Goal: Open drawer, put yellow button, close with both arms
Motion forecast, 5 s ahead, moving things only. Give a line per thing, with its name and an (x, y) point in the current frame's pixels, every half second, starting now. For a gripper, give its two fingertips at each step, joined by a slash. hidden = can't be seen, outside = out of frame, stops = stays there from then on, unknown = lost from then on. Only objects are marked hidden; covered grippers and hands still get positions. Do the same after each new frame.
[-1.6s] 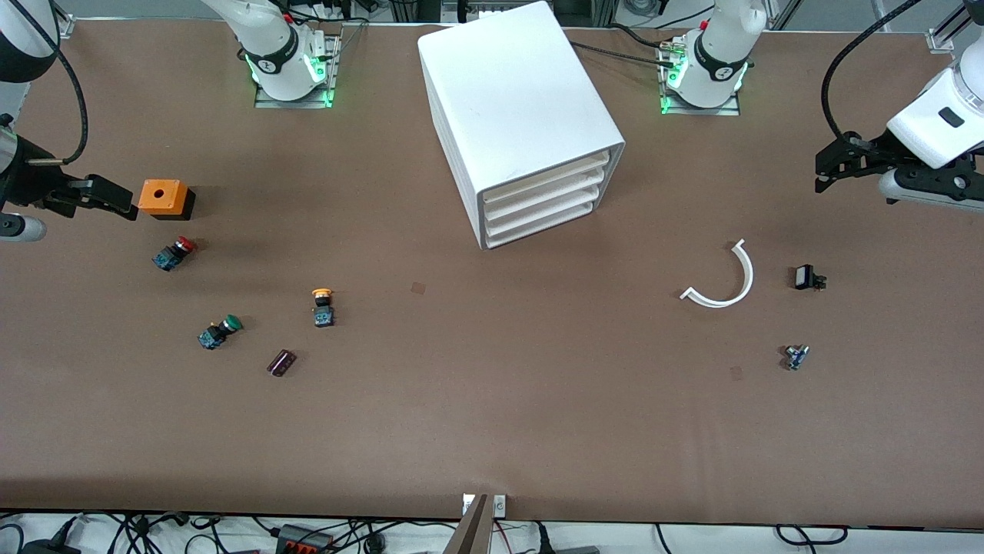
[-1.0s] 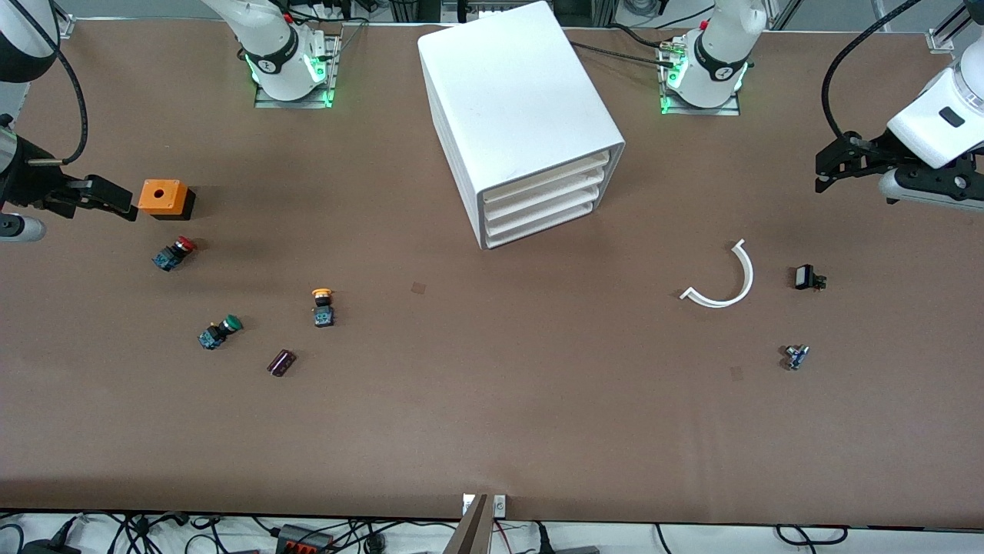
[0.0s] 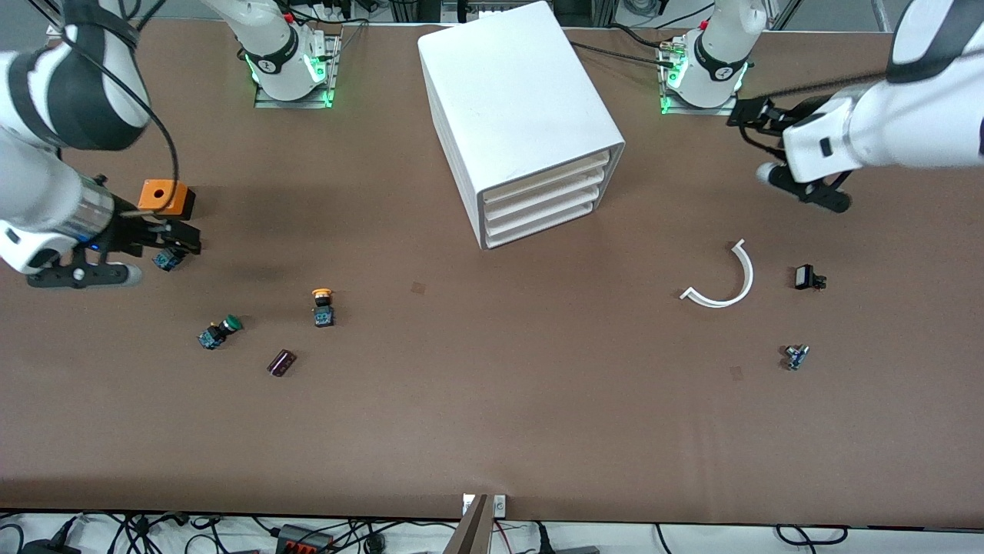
yellow push button: (323, 306) (323, 306) (323, 306) (323, 306) (322, 311) (322, 315) (323, 320) (349, 340) (445, 279) (518, 224) (546, 217)
white drawer: (544, 163) (544, 163) (544, 163) (544, 163) (546, 171) (549, 178) (551, 186) (558, 205) stops
robot's left gripper: (728, 120)/(773, 141) (639, 176)/(660, 201) (583, 191)/(591, 214) (569, 174)/(571, 192) (564, 164)/(564, 180) (563, 169)/(563, 173) (577, 212)/(577, 216) (586, 232)/(586, 239) (616, 233)/(616, 252) (662, 224)/(688, 238) (704, 249)/(751, 261)
robot's right gripper: (143, 252)/(196, 250) (229, 287)/(276, 280) (279, 303)/(321, 297) (290, 307)/(331, 304) (301, 306)/(341, 302) (312, 305)/(333, 303) (312, 323)/(328, 321) (340, 339)/(358, 335) (433, 276)/(452, 270) (504, 222)/(523, 216) (533, 212)/(551, 206)

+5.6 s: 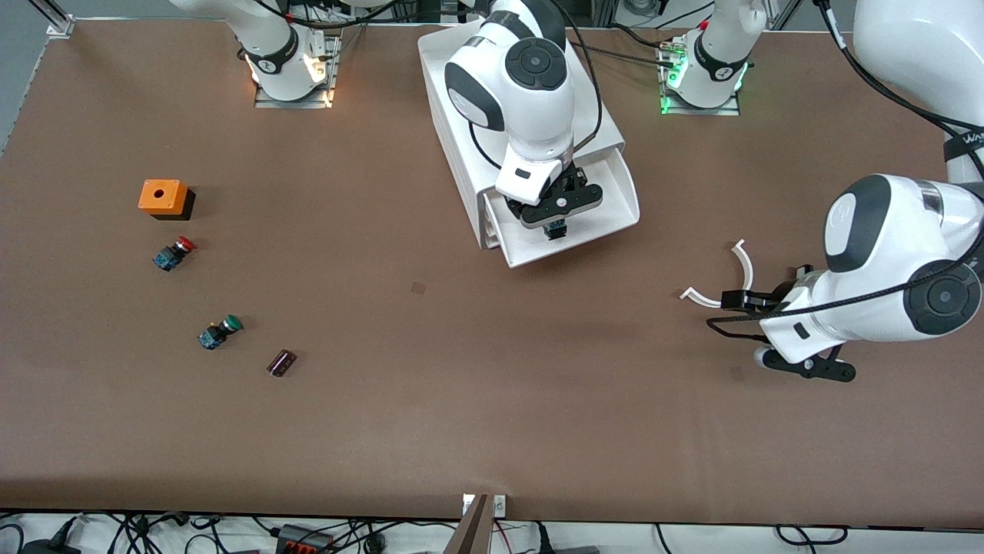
yellow push button: (553, 220) (557, 218) (557, 218) (557, 218) (554, 212) (549, 200) (538, 183) hidden hidden hidden hidden
white drawer: (560, 206) (560, 206) (560, 206) (560, 206) (557, 200) (554, 190) (547, 172) (544, 166) stops
robot's left gripper: (727, 305)/(778, 314) (727, 309)/(778, 317) (707, 310)/(755, 313) (613, 299)/(659, 290) (568, 268)/(613, 257) (550, 236)/(594, 227) (535, 212)/(579, 204) (525, 197)/(569, 189) (543, 207)/(588, 201) (668, 243)/(721, 247) (777, 235)/(837, 247)
robot's right gripper: (538, 220)/(555, 214) (532, 221)/(569, 209) (500, 233)/(551, 220) (354, 291)/(410, 290) (236, 322)/(290, 330) (163, 323)/(215, 337) (83, 291)/(137, 304) (28, 239)/(87, 248) (44, 232)/(102, 239) (52, 213)/(110, 219) (48, 211)/(107, 217)

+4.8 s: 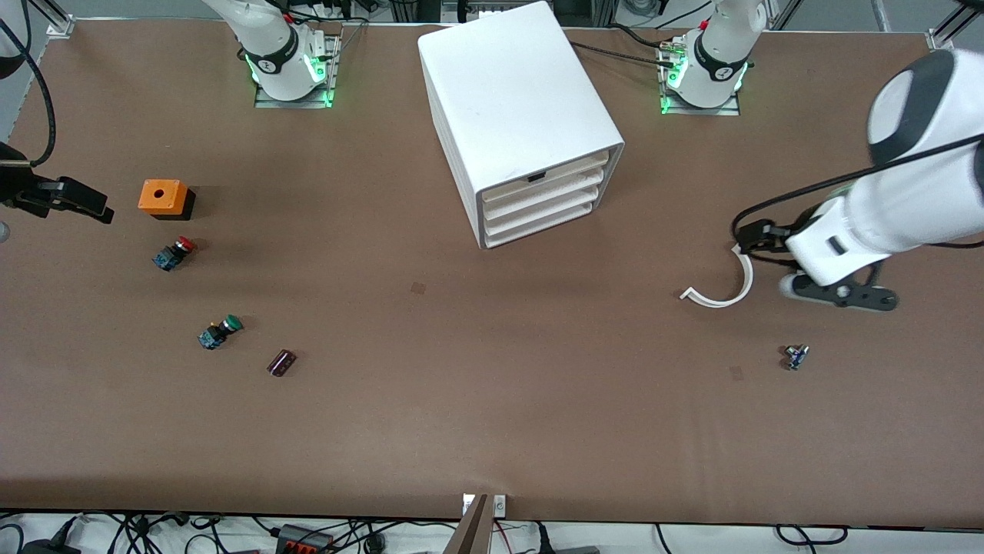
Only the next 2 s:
robot's left gripper: (741, 248)/(797, 258) (811, 205)/(877, 212) (809, 198)/(872, 203) stops

